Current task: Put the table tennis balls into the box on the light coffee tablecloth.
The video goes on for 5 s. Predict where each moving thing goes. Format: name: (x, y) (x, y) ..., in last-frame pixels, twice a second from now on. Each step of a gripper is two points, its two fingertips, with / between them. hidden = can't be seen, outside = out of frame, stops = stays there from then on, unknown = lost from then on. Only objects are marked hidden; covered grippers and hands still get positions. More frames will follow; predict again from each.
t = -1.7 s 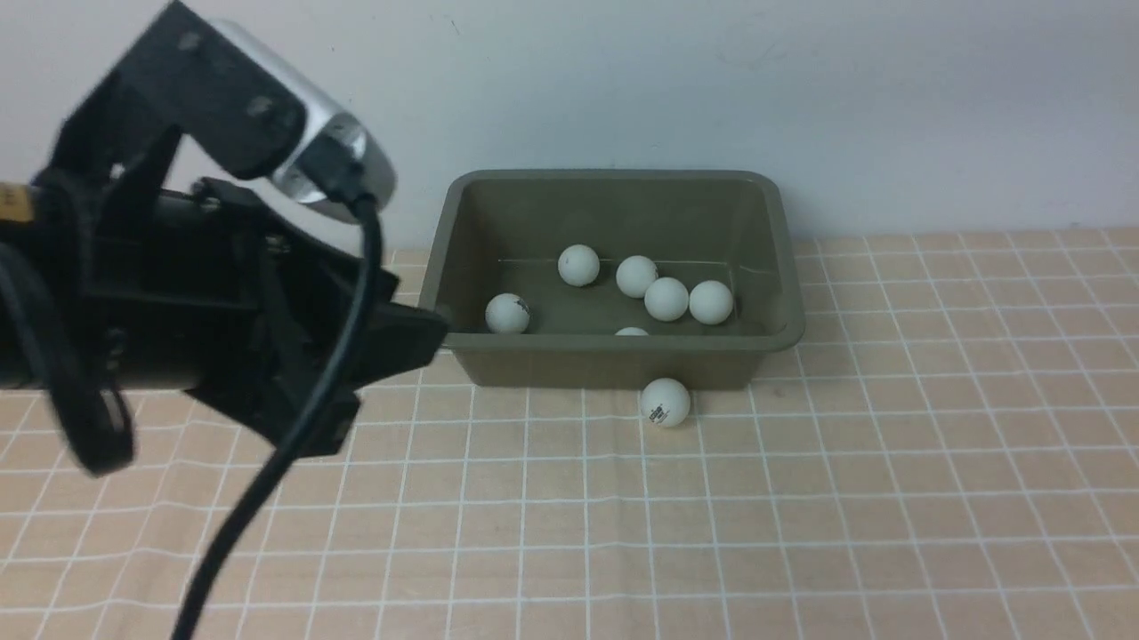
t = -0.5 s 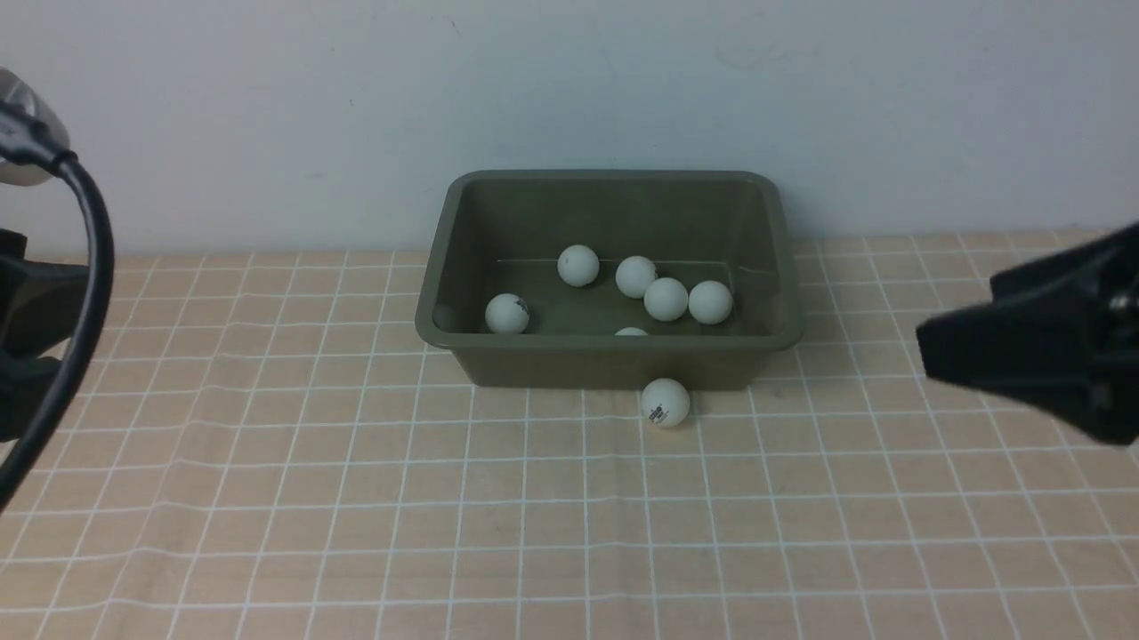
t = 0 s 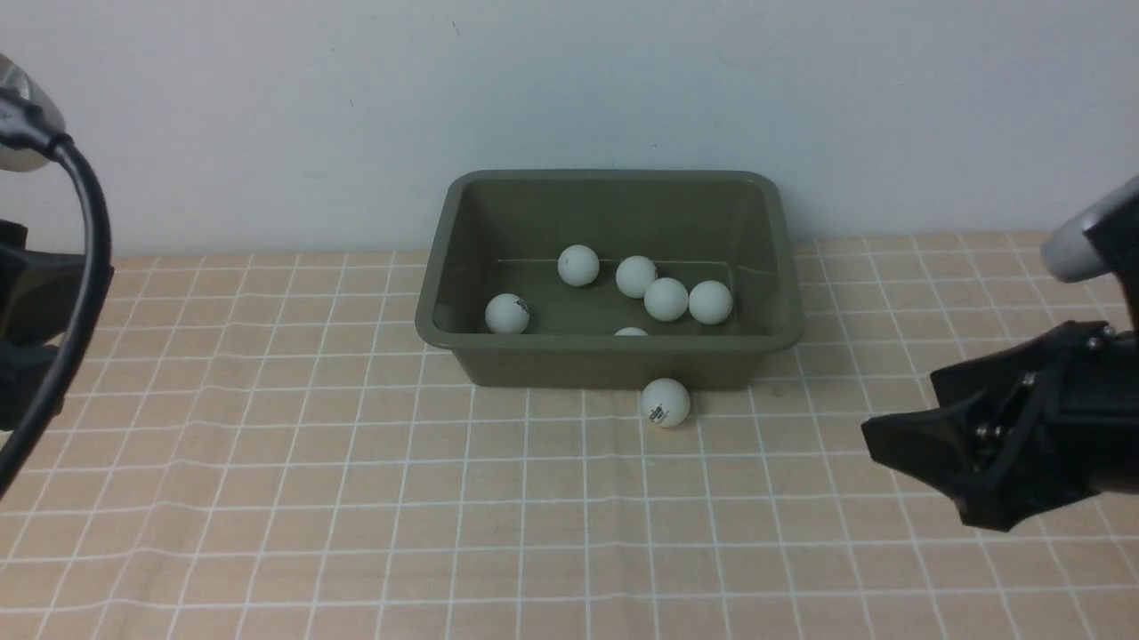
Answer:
robot's left gripper: (28, 252)/(88, 281) (28, 252)/(88, 280) (26, 253)/(86, 281) (26, 254)/(86, 282) (23, 266)/(83, 294) (22, 268)/(81, 297) (22, 268)/(82, 296) (22, 268)/(82, 296) (10, 264)/(70, 294) (8, 264)/(69, 294) (7, 277)/(67, 307)
robot's right gripper: (877, 436)/(933, 397) (733, 481)/(769, 446) (723, 444)/(756, 415) (722, 437)/(746, 423) (693, 465)/(719, 444) (745, 413)/(790, 383) (665, 438)/(695, 418) outside/(694, 631) (861, 573)/(888, 548) (781, 386)/(814, 361) (672, 408)/(700, 384)

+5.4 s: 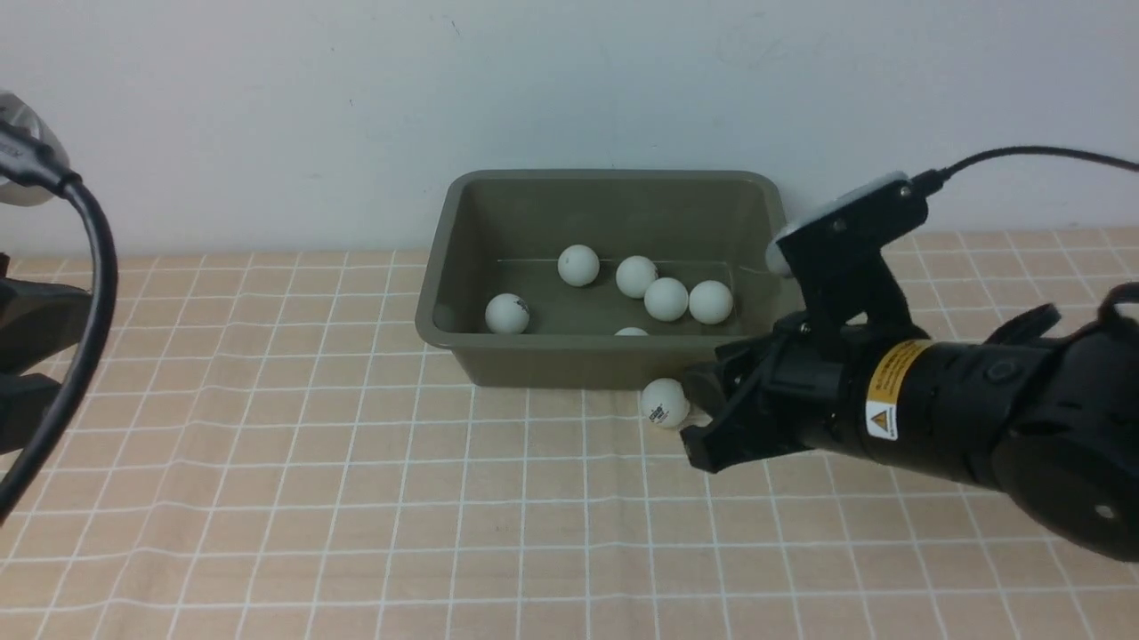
robot's left gripper: (8, 279)/(67, 309) (3, 306)/(61, 337) (3, 307)/(61, 339) (2, 307)/(61, 339) (3, 308)/(61, 339) (3, 308)/(61, 339) (3, 308)/(61, 339) outside/(57, 352) outside/(54, 365) stops
robot's right gripper: (698, 378)/(728, 362) (640, 434)/(692, 412) (668, 452)/(721, 427) (651, 454)/(702, 427) (638, 446)/(689, 421) (636, 423)/(688, 397) (606, 465)/(653, 433) (630, 449)/(679, 422) (650, 435)/(702, 411) (659, 426)/(712, 406) (642, 423)/(693, 403)

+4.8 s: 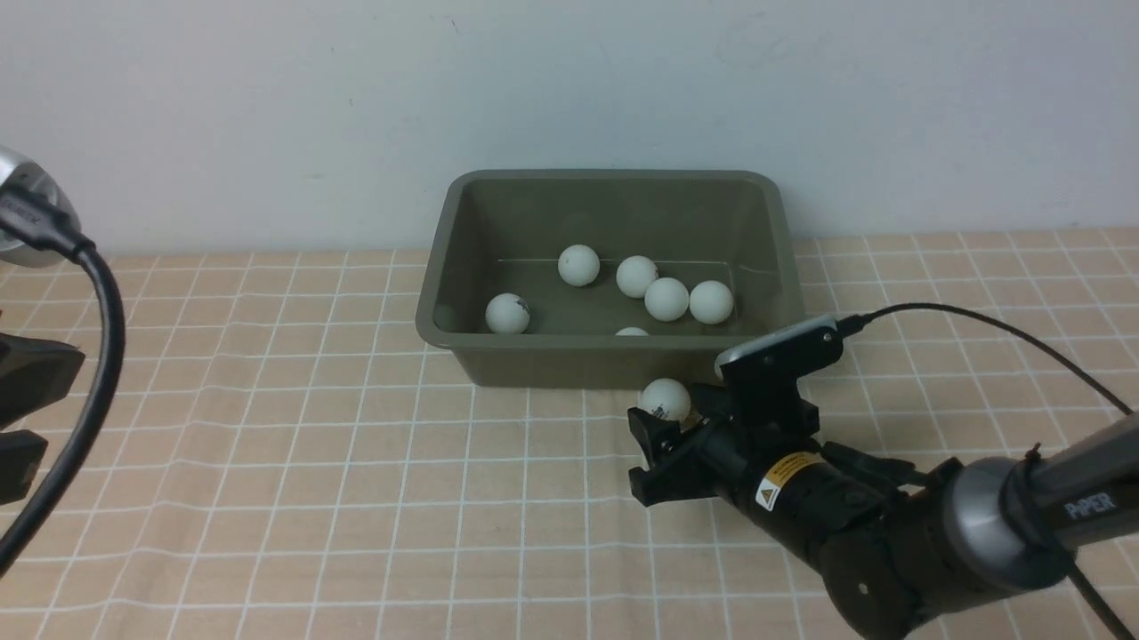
white table tennis ball: (666, 402) (666, 402) (664, 402) (667, 398) (676, 408) (702, 331) (695, 260) (694, 310) (715, 315) (714, 303) (710, 299)
robot's left gripper: outside/(54, 365) outside/(54, 365) outside/(55, 365) outside/(55, 365) (1, 321)/(59, 353) (1, 317)/(59, 349) (2, 316)/(60, 349) (6, 315)/(64, 347) (38, 316)/(95, 346) (65, 313)/(120, 343) (76, 311)/(129, 342)
robot's right gripper: (644, 417)/(696, 398) (649, 417)/(701, 399) (643, 420)/(694, 403) (666, 411)/(702, 401) (667, 414)/(702, 399) (694, 401)/(734, 377) (705, 259)/(741, 241) (662, 255)/(710, 228) outside outside outside

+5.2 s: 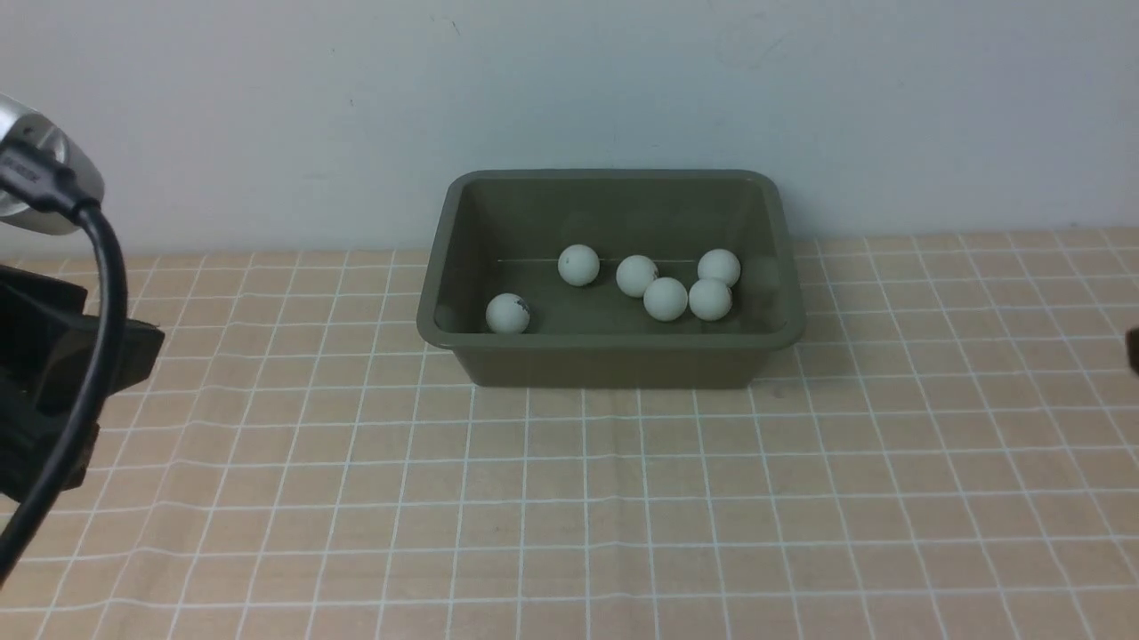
robot's left gripper: (89, 315)/(141, 346) (100, 318)/(151, 349) (103, 319)/(154, 350) (106, 320)/(157, 351) (106, 320)/(157, 351) (106, 319)/(157, 352) (104, 335)/(154, 368) (114, 344)/(164, 377) (137, 358)/(185, 390) (136, 358)/(184, 390) outside
robot's right gripper: outside (1112, 432)/outside (1116, 425)/outside outside outside outside outside outside stops

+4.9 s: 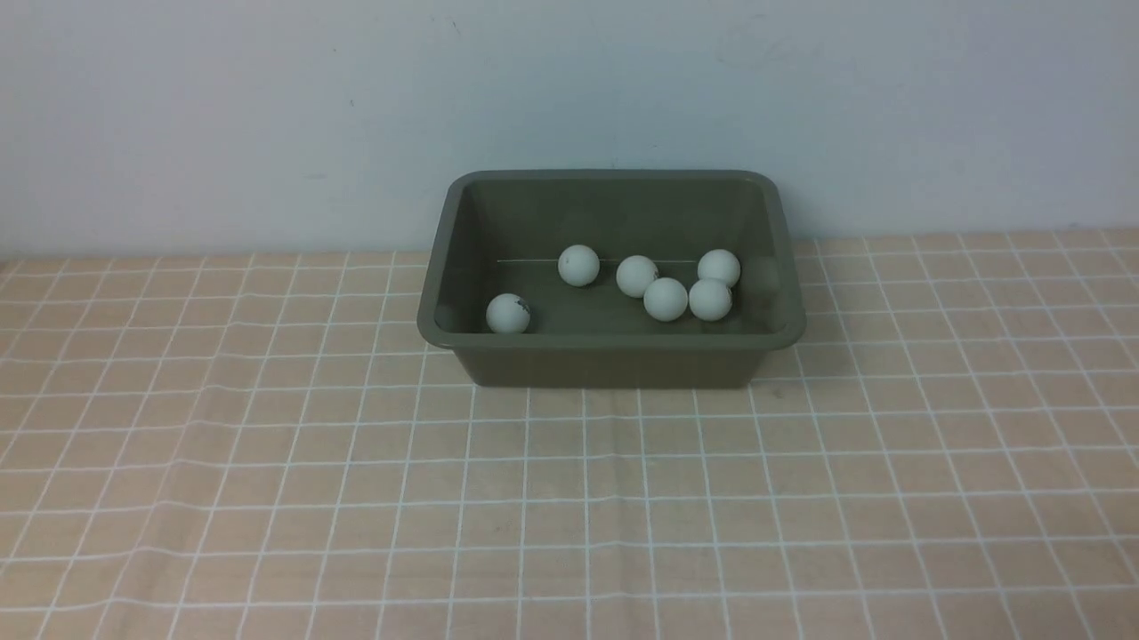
robot's left gripper: outside outside/(51, 560) outside outside outside outside stops

